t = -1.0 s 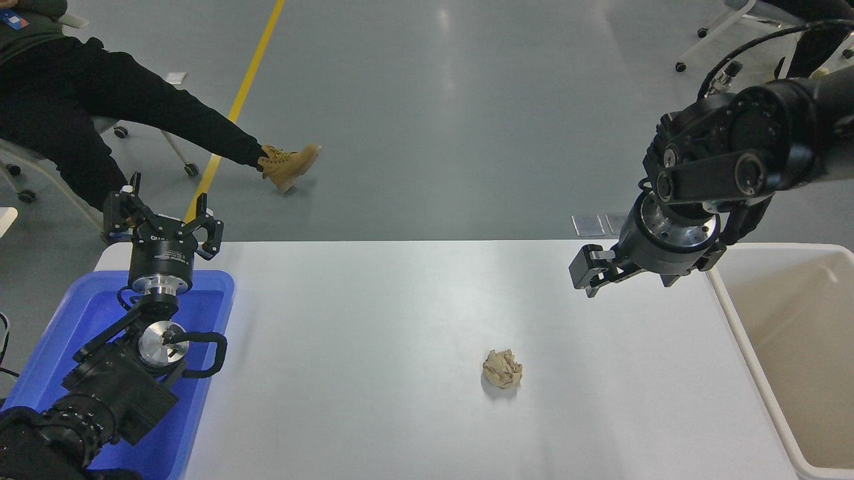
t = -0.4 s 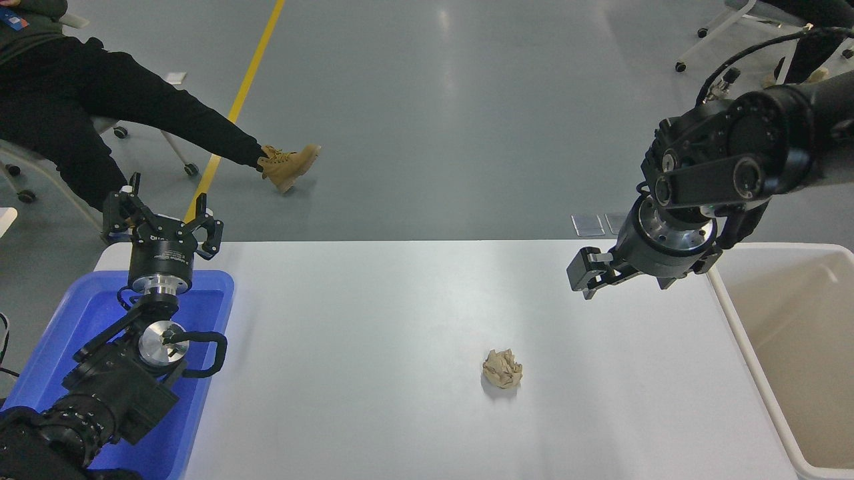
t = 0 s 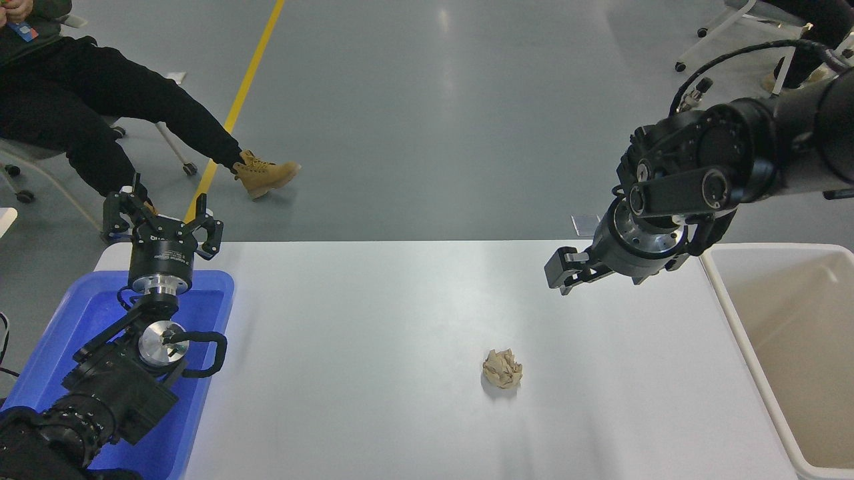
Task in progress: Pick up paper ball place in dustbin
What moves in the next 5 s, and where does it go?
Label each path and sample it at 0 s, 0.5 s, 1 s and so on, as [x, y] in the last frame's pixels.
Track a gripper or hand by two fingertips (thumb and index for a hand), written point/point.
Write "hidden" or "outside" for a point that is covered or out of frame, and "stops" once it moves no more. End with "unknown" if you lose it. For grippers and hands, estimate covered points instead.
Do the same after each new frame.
crumpled brown paper ball: [502, 369] [502, 369] [502, 369] [502, 369] [502, 369] [502, 369] [502, 369] [502, 370] [502, 371] [506, 354] [561, 276]
multicoloured puzzle cube: hidden [52, 20] [119, 40] [140, 24] [183, 23] [254, 37] [329, 42] [413, 56] [522, 62] [600, 72] hidden
grey office chair: [40, 139] [43, 136] [60, 133] [78, 134] [107, 137] [149, 140] [206, 143] [284, 148] [384, 153] [461, 160] [522, 174]
left hand: [12, 1]/[20, 1] [42, 15]/[65, 30] [104, 34]/[124, 50] [127, 20]/[148, 35] [171, 19]/[195, 30] [243, 31]/[266, 45] [316, 34]/[340, 48] [409, 56]/[423, 71] [519, 64]/[531, 76] [596, 69]/[612, 84] outside
right hand: [19, 4]/[29, 4] [62, 9]/[69, 24] [116, 26]/[133, 42] [142, 12]/[154, 29] [186, 15]/[198, 26] [245, 22]/[267, 29] [321, 28]/[342, 37] [406, 41]/[427, 52] [513, 51]/[532, 63] [590, 57]/[608, 68] outside
robot's right gripper: [574, 286]/[641, 277] [534, 290]/[594, 286] [511, 312]/[566, 315] [486, 349]/[537, 356] [483, 356]/[533, 364] [487, 360]/[535, 367] [491, 366]/[539, 373] [499, 369]/[528, 374] [508, 371]/[509, 371] [494, 360]/[495, 360] [544, 289]/[547, 289]

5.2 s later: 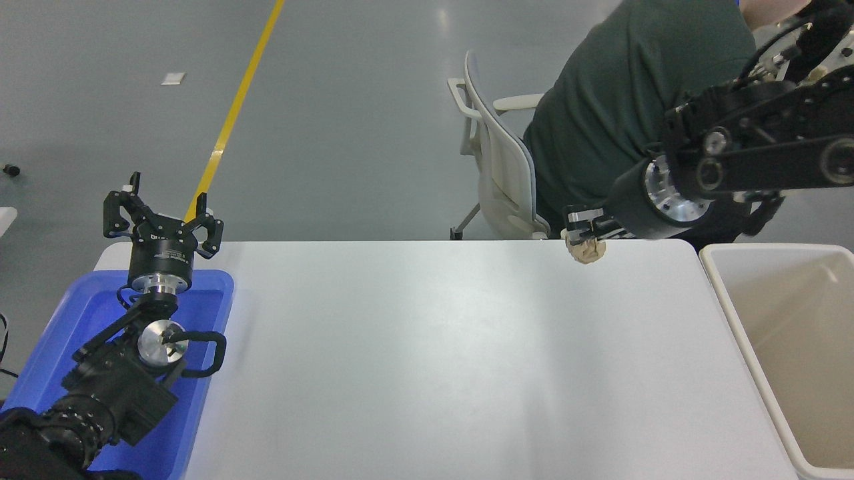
crumpled brown paper ball: [584, 244] [676, 168] hidden hidden hidden [837, 323] [800, 355] hidden hidden hidden hidden
multicoloured puzzle cube: hidden hidden [664, 96] [643, 100] [608, 105] [587, 90] [588, 55] [639, 46] [677, 43] [724, 57] [779, 61]
grey office chair: [547, 180] [533, 170] [503, 147] [489, 127] [495, 112] [541, 103] [603, 94] [639, 91] [670, 91] [685, 95] [694, 104]
left hand: outside outside [659, 91]/[677, 97] [640, 97]/[652, 109] [608, 104]/[613, 123] [586, 85]/[588, 104] [579, 45]/[585, 64] [631, 35]/[631, 50] [670, 30]/[670, 51] [722, 40]/[718, 64] [775, 47]/[777, 71]
right hand: outside outside [653, 84]/[671, 92] [640, 91]/[651, 103] [620, 100]/[616, 117] [603, 86]/[591, 104] [600, 51]/[590, 69] [652, 39]/[636, 56] [690, 39]/[674, 55] [737, 52]/[723, 69] [795, 59]/[782, 76]
robot's right gripper: [578, 241]/[582, 241] [656, 166]/[662, 166] [834, 104]/[840, 108] outside outside outside [847, 325]/[838, 377] [853, 290]/[844, 342] [800, 178]/[793, 231] [679, 135]/[655, 185] [630, 146]/[589, 186]

